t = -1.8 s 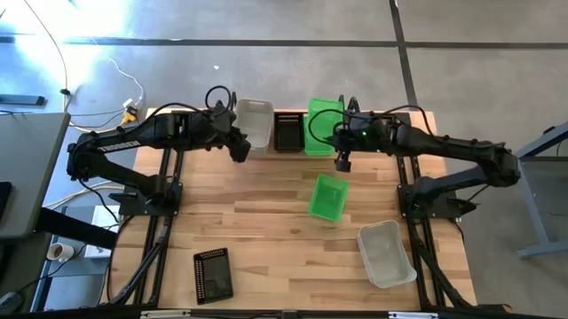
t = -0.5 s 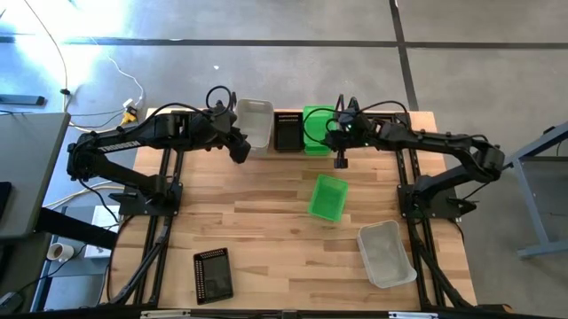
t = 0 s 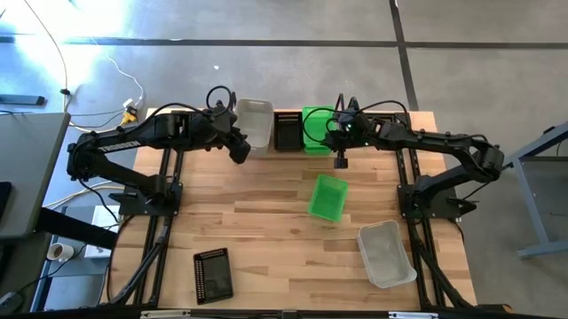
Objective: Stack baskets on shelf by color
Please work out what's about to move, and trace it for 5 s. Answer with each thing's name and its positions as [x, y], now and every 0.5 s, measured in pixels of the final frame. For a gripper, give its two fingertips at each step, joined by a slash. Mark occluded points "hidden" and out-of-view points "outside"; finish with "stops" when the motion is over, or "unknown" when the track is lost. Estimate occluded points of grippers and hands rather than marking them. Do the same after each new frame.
robot's left gripper: [240, 130]/[246, 136] [240, 130]/[246, 136] [240, 130]/[246, 136] [240, 130]/[246, 136] [241, 140]/[247, 147] [223, 172]/[230, 177] [204, 209]/[211, 214] [193, 234]/[201, 237] [193, 256]/[202, 258] [189, 266]/[197, 268] [199, 267]/[201, 268]
robot's right gripper: [321, 144]/[321, 144] [322, 144]/[322, 142] [322, 141]/[323, 136] [322, 146]/[323, 145] [318, 143]/[318, 142] [310, 152]/[310, 151] [307, 179]/[307, 178] [312, 188]/[313, 187] [318, 190]/[318, 189] stops

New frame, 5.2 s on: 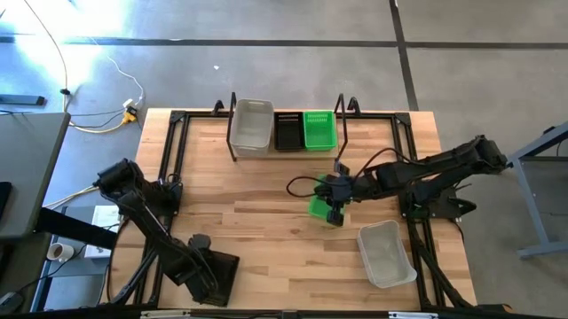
black plastic basket: [218, 278] [242, 252] [260, 212] [265, 201] [270, 191] [275, 181] [275, 176] [275, 172] [278, 171] [282, 171] [288, 167]
robot's left gripper: [205, 265]/[206, 265] [231, 237]/[231, 237] [247, 200]/[247, 200] [260, 179]/[261, 179] [263, 175]/[263, 175] [261, 173]/[261, 173] [259, 164]/[260, 164] [260, 165]/[260, 165] [264, 163]/[265, 163] [262, 166]/[269, 167] [260, 161]/[266, 165]
robot's right gripper: [317, 198]/[317, 197] [320, 213]/[320, 212] [304, 212]/[304, 211] [298, 202]/[296, 195] [296, 210]/[294, 203] [286, 209]/[284, 202] [282, 203]/[280, 196] [282, 197]/[281, 193] [284, 191]/[284, 191] [285, 189]/[285, 189] [289, 192]/[289, 192]

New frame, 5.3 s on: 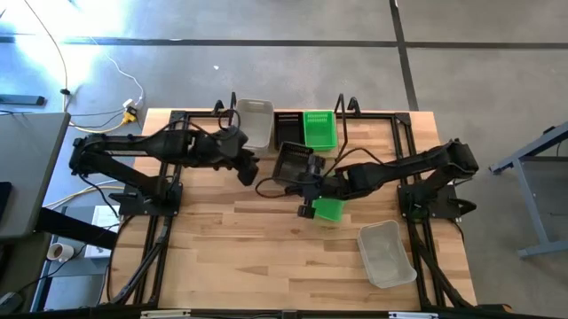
black plastic basket: [292, 165] [305, 133] [304, 119] [291, 126] stops
robot's left gripper: [254, 154]/[259, 159] [245, 141]/[249, 147] [239, 126]/[244, 131] [233, 114]/[239, 119] [231, 111]/[237, 115] [231, 111]/[237, 115] [231, 111]/[237, 115] [233, 113]/[239, 118] [233, 113]/[239, 118] [233, 114]/[239, 119] [236, 120]/[241, 124]
robot's right gripper: [292, 184]/[292, 184] [309, 143]/[309, 143] [304, 139]/[304, 139] [295, 142]/[295, 142] [293, 145]/[293, 145] [293, 143]/[293, 142] [290, 143]/[290, 137] [291, 141]/[292, 137] [296, 142]/[296, 138] [299, 137]/[300, 133] [317, 172]/[319, 168]

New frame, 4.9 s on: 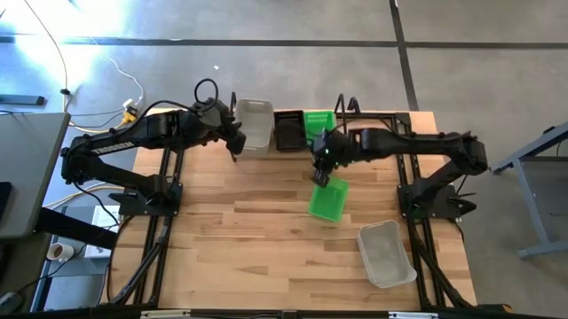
light grey plastic basket: [386, 254] [386, 254] [386, 254] [386, 254] [386, 254] [386, 254] [386, 254] [386, 255] [385, 255] [364, 239] [342, 222]
robot's left gripper: [235, 119]/[241, 123] [237, 122]/[242, 127] [237, 123]/[243, 128] [237, 123]/[243, 128] [238, 123]/[243, 128] [238, 123]/[243, 128] [238, 123]/[243, 128] [238, 123]/[243, 128] [238, 123]/[243, 128] [241, 128]/[245, 134] [251, 149]/[254, 157]
robot's right gripper: [312, 164]/[314, 160] [335, 193]/[338, 189] [363, 206]/[367, 202] [380, 216]/[384, 212] [393, 225]/[398, 223] [398, 238]/[404, 235] [395, 243]/[403, 240] [394, 246]/[403, 243] [394, 252]/[396, 251] [381, 248]/[381, 248] [358, 221]/[358, 221]

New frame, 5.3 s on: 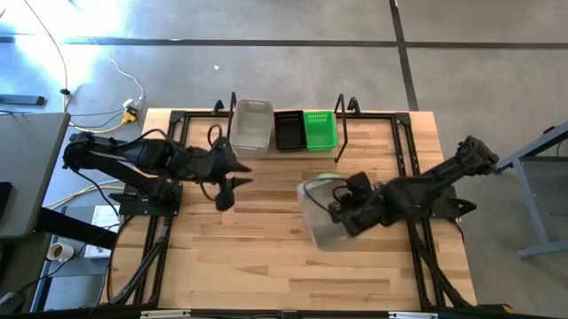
light grey plastic basket: [329, 213] [299, 183] [283, 180] [280, 177] [277, 173] [273, 172] [270, 170] [266, 168] [262, 163] [257, 157] [255, 137]
robot's left gripper: [252, 170]/[253, 178] [252, 197]/[252, 205] [255, 196]/[255, 205] [262, 207]/[261, 219] [268, 203]/[267, 214] [262, 196]/[260, 207] [261, 194]/[260, 197] [260, 195]/[260, 195] [255, 192]/[255, 192] [249, 187]/[249, 187] [242, 168]/[242, 168]
robot's right gripper: [341, 198]/[341, 198] [311, 171]/[311, 171] [295, 170]/[295, 170] [291, 168]/[291, 168] [289, 167]/[289, 167] [285, 171]/[285, 171] [287, 166]/[287, 166] [286, 168]/[287, 168] [280, 168]/[288, 166] [281, 158]/[289, 157] [289, 148]/[297, 145]

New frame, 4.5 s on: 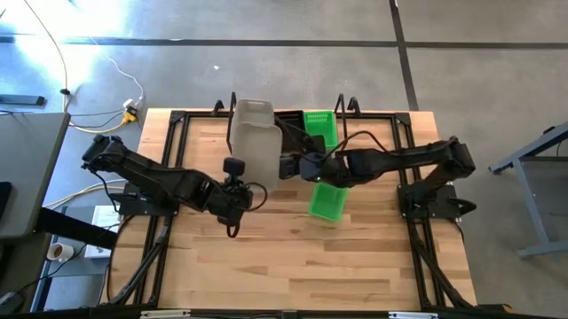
light grey plastic basket: [257, 157] [255, 137] [253, 118] [251, 113] [254, 116] [254, 118] [254, 119] [254, 120] [254, 123] stops
robot's left gripper: [249, 187]/[249, 187] [242, 168]/[242, 168] [243, 147]/[243, 147] [241, 140]/[241, 140] [242, 140]/[242, 140] [243, 143]/[243, 143] [245, 141]/[245, 141] [245, 142]/[245, 142] [245, 136]/[245, 140] [243, 134]/[243, 143] [246, 139]/[245, 147]
robot's right gripper: [281, 158]/[289, 157] [289, 148]/[297, 145] [308, 123]/[315, 118] [317, 113]/[325, 108] [316, 115]/[323, 110] [316, 115]/[323, 110] [316, 115]/[323, 110] [315, 116]/[322, 111] [315, 117]/[322, 111] [314, 120]/[321, 115] [318, 163]/[324, 157]

